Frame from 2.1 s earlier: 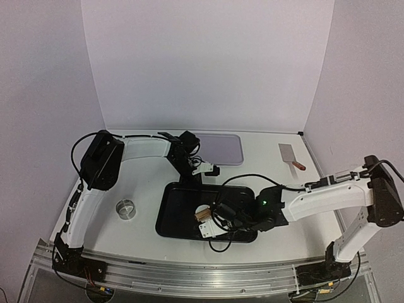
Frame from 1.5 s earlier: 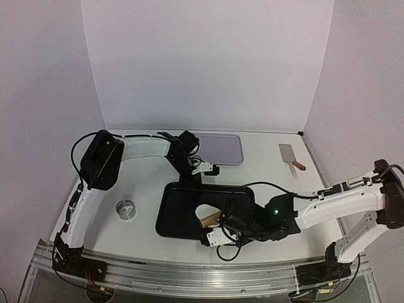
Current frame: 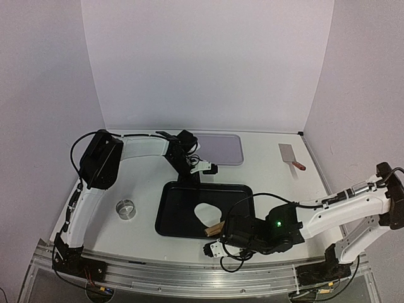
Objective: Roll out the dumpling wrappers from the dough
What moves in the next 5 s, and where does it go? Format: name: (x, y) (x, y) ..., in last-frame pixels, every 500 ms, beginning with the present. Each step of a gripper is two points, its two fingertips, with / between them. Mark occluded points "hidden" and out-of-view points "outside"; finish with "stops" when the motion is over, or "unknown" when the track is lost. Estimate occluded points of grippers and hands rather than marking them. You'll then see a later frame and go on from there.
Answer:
wooden double-ended roller: (227, 236) hidden hidden hidden hidden hidden hidden hidden hidden (220, 231) hidden
robot's right gripper: (236, 239)/(233, 232) (244, 213)/(243, 206) (219, 209)/(219, 202) (221, 227)/(220, 220) (218, 214)/(218, 208) (220, 219)/(220, 212) (221, 229)/(220, 222) (219, 223)/(218, 216) (216, 217)/(216, 211) (224, 236)/(223, 229) (228, 217)/(227, 209)

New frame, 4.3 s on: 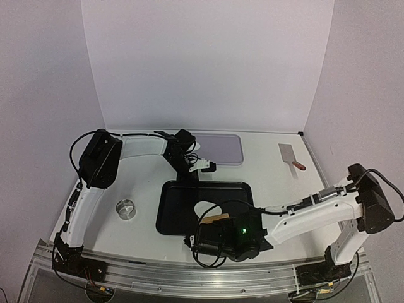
wooden double-ended roller: (220, 231) hidden hidden hidden (205, 208) (205, 209) (207, 213) (210, 217) (211, 215) (217, 216) (221, 221)
robot's right gripper: (222, 235)/(221, 228) (234, 231)/(233, 223) (210, 212)/(208, 205) (206, 212)/(205, 206) (209, 212)/(207, 206) (218, 221)/(216, 215) (219, 225)/(217, 218) (212, 215)/(210, 209) (213, 209)/(211, 203) (226, 220)/(224, 213) (228, 223)/(226, 217)

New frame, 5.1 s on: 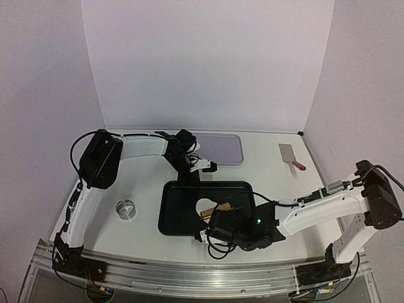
wooden double-ended roller: (222, 222) (219, 219) hidden hidden hidden hidden (263, 182) stops
robot's left gripper: (198, 184)/(198, 186) (198, 184)/(198, 185) (198, 183)/(198, 185) (198, 183)/(198, 185) (198, 184)/(198, 186) (198, 184)/(198, 186) (198, 184)/(198, 186) (198, 184)/(198, 185) (198, 178)/(197, 186) (199, 149)/(200, 161) (124, 183)/(128, 190)
robot's right gripper: (229, 225)/(227, 219) (224, 221)/(222, 215) (240, 228)/(239, 221) (272, 168)/(273, 161) (266, 172)/(267, 167) (268, 188)/(268, 180) (273, 213)/(270, 191) (270, 212)/(271, 187) (252, 189)/(267, 168) (233, 162)/(254, 154) (208, 168)/(226, 168)

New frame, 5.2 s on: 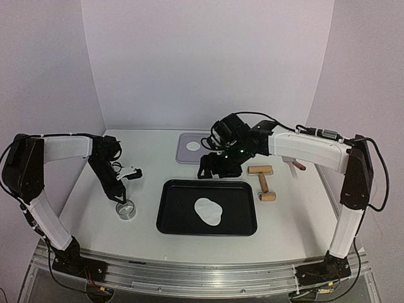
metal ring cutter: (126, 210) (126, 210) (131, 196) (162, 182) (193, 183) (202, 189) (206, 192) (209, 202) (209, 207) stops
robot's left gripper: (121, 196)/(124, 202) (121, 202)/(123, 206) (124, 198)/(124, 198) (167, 166)/(167, 166) (191, 180)/(191, 180) (195, 184)/(195, 184) (200, 186)/(200, 186) (203, 199)/(203, 199) (202, 201)/(202, 201) (201, 203)/(201, 203) (201, 205)/(201, 205)
robot's right gripper: (200, 177)/(218, 176) (200, 177)/(218, 176) (201, 176)/(218, 175) (197, 169)/(209, 174) (203, 168)/(211, 172) (208, 182)/(213, 184) (216, 193)/(216, 193) (219, 204)/(219, 204) (218, 206)/(218, 206) (217, 208)/(217, 208) (217, 210)/(217, 210)

